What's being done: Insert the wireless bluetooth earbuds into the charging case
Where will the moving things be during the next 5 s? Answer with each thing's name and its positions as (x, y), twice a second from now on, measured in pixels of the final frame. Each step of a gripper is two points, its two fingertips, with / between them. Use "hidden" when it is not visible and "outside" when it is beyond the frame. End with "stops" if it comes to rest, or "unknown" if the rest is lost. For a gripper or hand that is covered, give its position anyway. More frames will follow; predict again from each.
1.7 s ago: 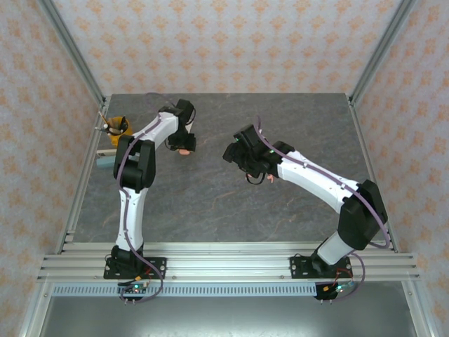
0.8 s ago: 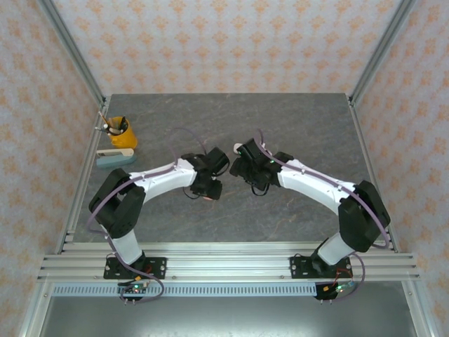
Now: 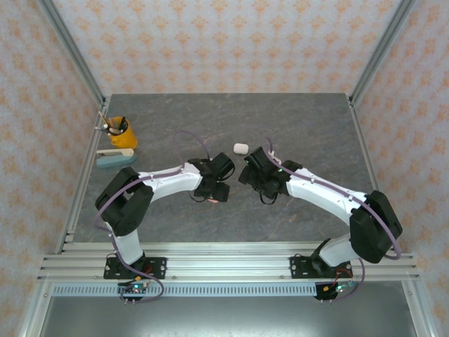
pink charging case: (214, 197) (215, 195) (215, 195) (215, 195) (215, 196) (216, 193) (211, 183) (204, 172) (200, 167) hidden (169, 161)
robot's left gripper: (206, 193)/(222, 196) (182, 168)/(207, 166) (159, 166)/(181, 156) (162, 166)/(182, 155) (165, 165)/(184, 154) (169, 168)/(187, 154) (177, 172)/(190, 153) (192, 175)/(201, 152) (198, 179)/(203, 154) (196, 174)/(199, 150) (166, 152)/(180, 132)
robot's right gripper: (246, 178)/(264, 188) (232, 185)/(252, 194) (208, 186)/(225, 195) (209, 191)/(225, 198) (212, 193)/(226, 199) (215, 192)/(223, 195) (207, 179)/(216, 180) (201, 171)/(209, 171) (198, 165)/(206, 164) (198, 166)/(205, 165) (203, 168)/(216, 169)

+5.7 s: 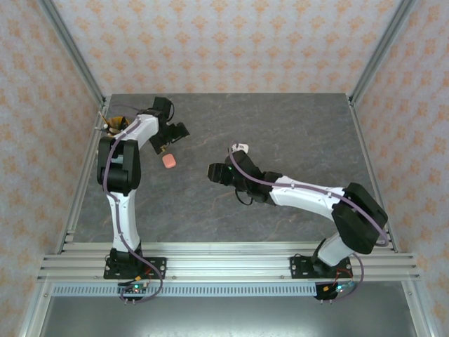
pink charging case: (169, 161) (177, 168) (182, 175) (184, 178) (184, 178) (189, 179) (199, 181) (209, 182) (215, 183) stops
robot's left gripper: (165, 149)/(184, 137) (167, 158)/(186, 146) (190, 170)/(210, 159) (190, 163)/(211, 151) (172, 163)/(192, 151) (176, 173)/(197, 162) (199, 184)/(219, 173) (203, 161)/(225, 152) (183, 159)/(204, 147) (164, 163)/(183, 148) (161, 165)/(178, 148)
robot's right gripper: (212, 169)/(226, 171) (217, 169)/(233, 171) (224, 171)/(243, 176) (228, 173)/(247, 179) (229, 174)/(252, 183) (231, 171)/(255, 180) (233, 168)/(257, 178) (237, 167)/(261, 177) (225, 174)/(247, 181) (206, 172)/(230, 177) (204, 180)/(226, 182)

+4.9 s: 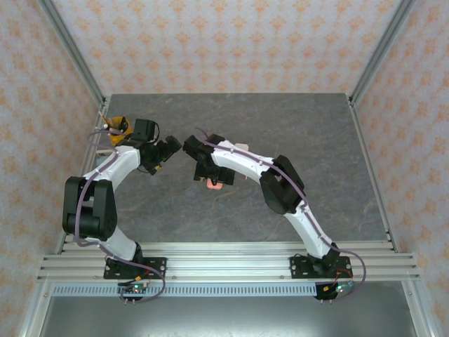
pink charging case: (215, 183) (215, 183) (215, 183) (215, 183) (214, 183) (219, 184) (225, 178) (227, 172) (226, 170) (225, 169) (224, 166)
robot's left gripper: (161, 165)/(178, 149) (162, 164)/(178, 148) (162, 164)/(178, 148) (163, 165)/(179, 148) (163, 164)/(179, 148) (164, 166)/(180, 149) (175, 187)/(192, 173) (197, 184)/(212, 176) (210, 177)/(222, 172) (218, 171)/(227, 167) (222, 167)/(226, 165)
robot's right gripper: (205, 179)/(227, 182) (205, 180)/(225, 182) (206, 182)/(225, 184) (206, 183)/(223, 185) (208, 183)/(221, 184) (215, 183)/(228, 185) (222, 176)/(235, 180) (223, 167)/(235, 174) (223, 165)/(233, 174) (220, 163)/(229, 172) (219, 161)/(228, 171)

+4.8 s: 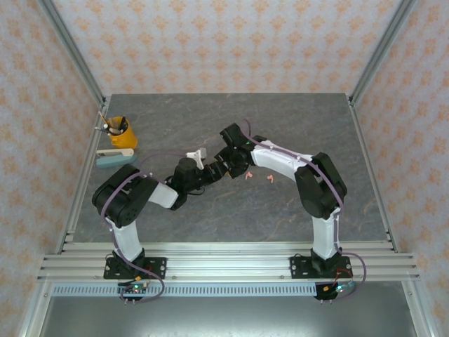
pink charging case: (224, 168) (222, 164) (229, 156) (233, 155) (232, 159) (234, 154) (236, 153) (238, 152) (239, 151) (241, 151) (242, 148)
robot's left gripper: (221, 169)/(227, 166) (223, 166)/(226, 164) (229, 155)/(232, 155) (232, 160)/(234, 160) (231, 162)/(233, 161) (232, 155)/(234, 156) (234, 157)/(236, 157) (237, 155)/(239, 155) (238, 155)/(240, 155) (240, 153)/(242, 153) (241, 152)/(243, 152)
robot's right gripper: (219, 162)/(228, 172) (219, 157)/(230, 172) (245, 145)/(261, 158) (242, 160)/(257, 164) (237, 159)/(249, 163) (249, 159)/(260, 165) (247, 155)/(254, 158) (245, 155)/(250, 158) (244, 155)/(247, 157) stops

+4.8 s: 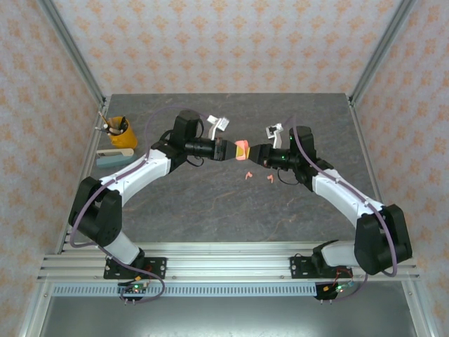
pink charging case: (242, 150) (242, 146) (244, 146) (245, 155) (241, 163) (238, 162) (236, 161) (233, 153) (228, 142) (224, 132) (236, 116)
robot's left gripper: (241, 153)/(243, 153) (241, 153)/(246, 154) (229, 150)/(240, 151) (227, 159)/(235, 162) (230, 163)/(236, 164) (232, 166)/(235, 166) (233, 167)/(235, 166) (236, 167)/(236, 167) (234, 165)/(234, 165) (226, 140)/(225, 141) (232, 118)/(232, 119)
robot's right gripper: (245, 154)/(247, 155) (246, 153)/(246, 153) (251, 151)/(251, 151) (254, 157)/(254, 157) (248, 164)/(248, 164) (243, 164)/(243, 164) (242, 162)/(242, 162) (241, 162)/(241, 162) (240, 160)/(247, 157) (266, 144)/(280, 144) (283, 144)/(296, 151)

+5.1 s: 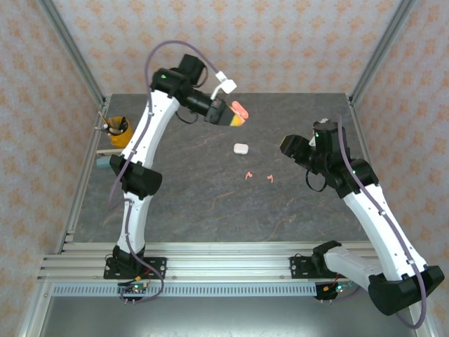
pink charging case: (239, 112) (237, 109) (212, 130) (202, 151) (205, 154) stops
robot's left gripper: (239, 121)/(240, 122) (247, 112)/(251, 114) (210, 130)/(215, 132) (201, 159)/(205, 162) (210, 158)/(214, 161) stops
robot's right gripper: (285, 144)/(298, 152) (290, 152)/(303, 162) (277, 161)/(290, 170) (255, 161)/(268, 169) (249, 170)/(261, 177) (244, 170)/(255, 178) (243, 171)/(253, 178) (244, 172)/(253, 177) (244, 172)/(253, 177) (246, 173)/(253, 177) (248, 174)/(253, 177)

